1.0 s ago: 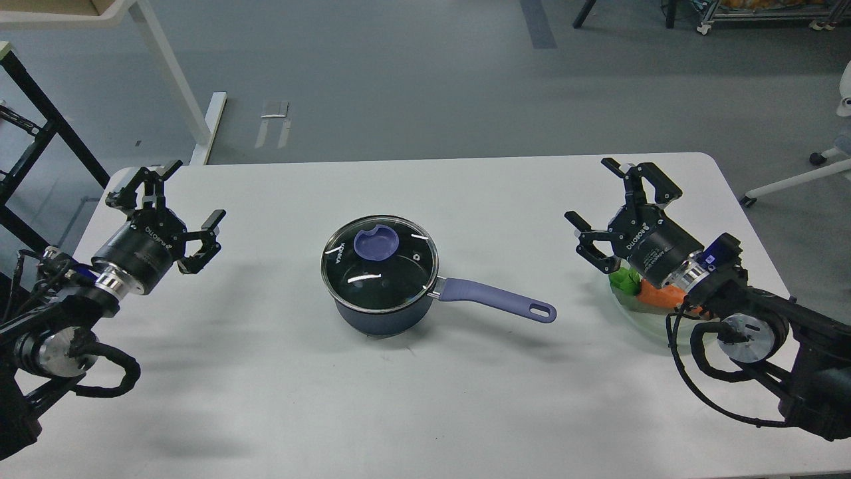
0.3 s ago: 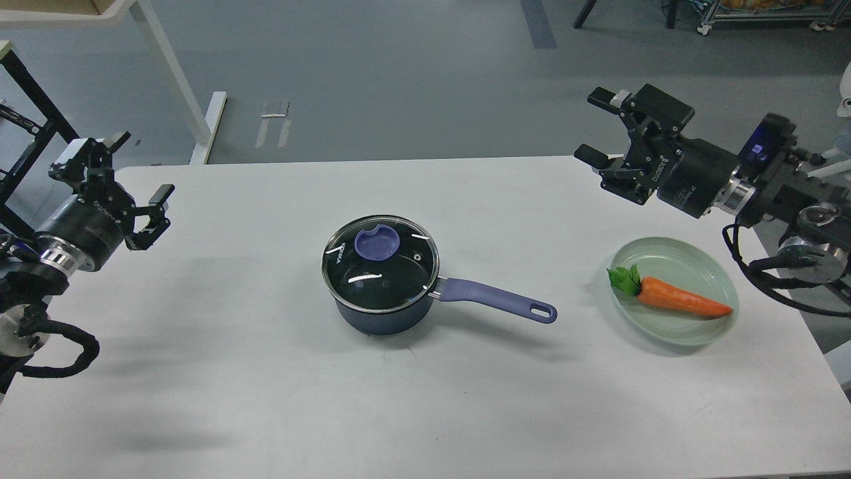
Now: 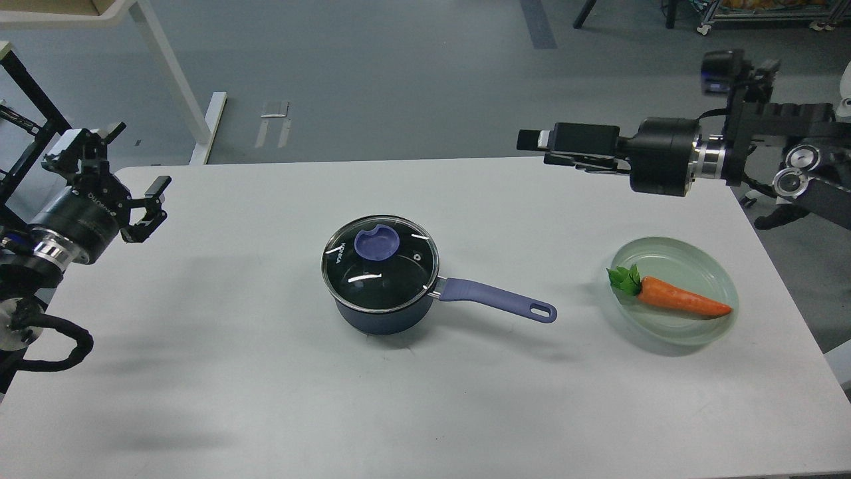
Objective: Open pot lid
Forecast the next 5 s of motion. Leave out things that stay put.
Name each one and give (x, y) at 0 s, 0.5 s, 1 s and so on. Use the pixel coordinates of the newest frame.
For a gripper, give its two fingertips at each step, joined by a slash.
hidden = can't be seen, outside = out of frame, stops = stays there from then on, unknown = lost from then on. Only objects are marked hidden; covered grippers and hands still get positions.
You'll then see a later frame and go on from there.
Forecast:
glass lid with purple knob: (380, 263) (380, 263) (380, 263) (381, 265) (381, 267) (382, 267) (380, 268) (379, 269) (378, 269) (357, 257) (286, 228)
robot's left gripper: (115, 126)/(159, 175) (122, 122)/(166, 171) (128, 117)/(173, 167) (130, 108)/(176, 158) (138, 111)/(181, 162) (278, 140)/(261, 164) (378, 235)/(349, 193) (393, 259)/(367, 216) (388, 270)/(364, 232) (384, 248)/(377, 238) (322, 199)/(314, 188)
robot's right gripper: (527, 129)/(548, 149) (491, 291)/(510, 245) (485, 317)/(497, 278) (482, 319)/(490, 293) (479, 318)/(484, 302) (481, 321)/(484, 306) (478, 324)/(481, 309) stops

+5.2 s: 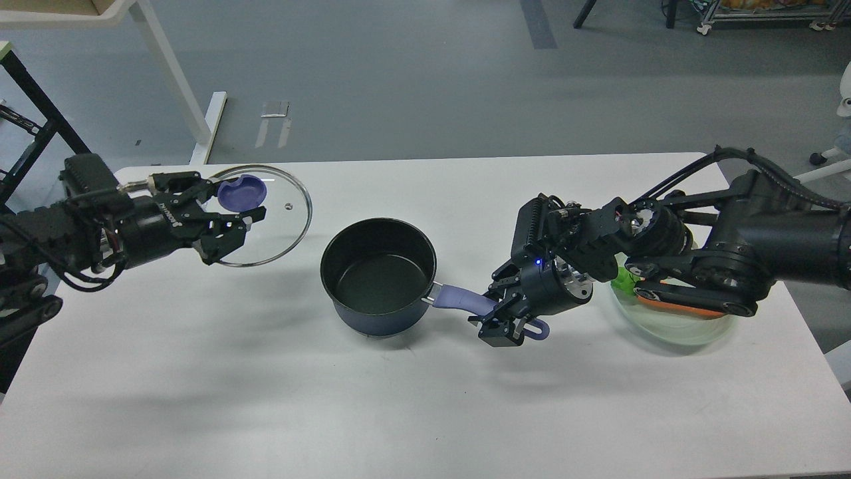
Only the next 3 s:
glass lid with purple knob: (255, 216) (207, 281) (195, 308) stops
robot's left gripper: (257, 204)/(248, 193) (196, 275)/(181, 263) (205, 309)/(172, 282) (205, 256)/(162, 238) (164, 160)/(144, 192) (140, 120)/(149, 170) (164, 135)/(188, 186)
robot's right gripper: (471, 326)/(475, 310) (473, 325)/(476, 310) (472, 326)/(476, 310) (472, 327)/(477, 308) (468, 329)/(481, 280) (487, 187)/(518, 184) (628, 124)/(608, 174)

